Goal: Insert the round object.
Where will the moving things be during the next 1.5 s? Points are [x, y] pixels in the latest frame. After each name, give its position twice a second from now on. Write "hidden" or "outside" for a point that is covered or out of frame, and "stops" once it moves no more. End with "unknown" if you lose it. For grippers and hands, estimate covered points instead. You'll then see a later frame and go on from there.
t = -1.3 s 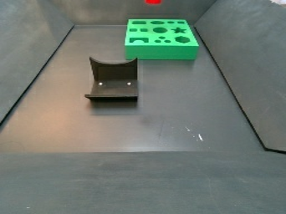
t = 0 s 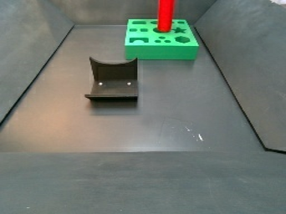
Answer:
red cylinder peg: [166, 15] [161, 15] stops

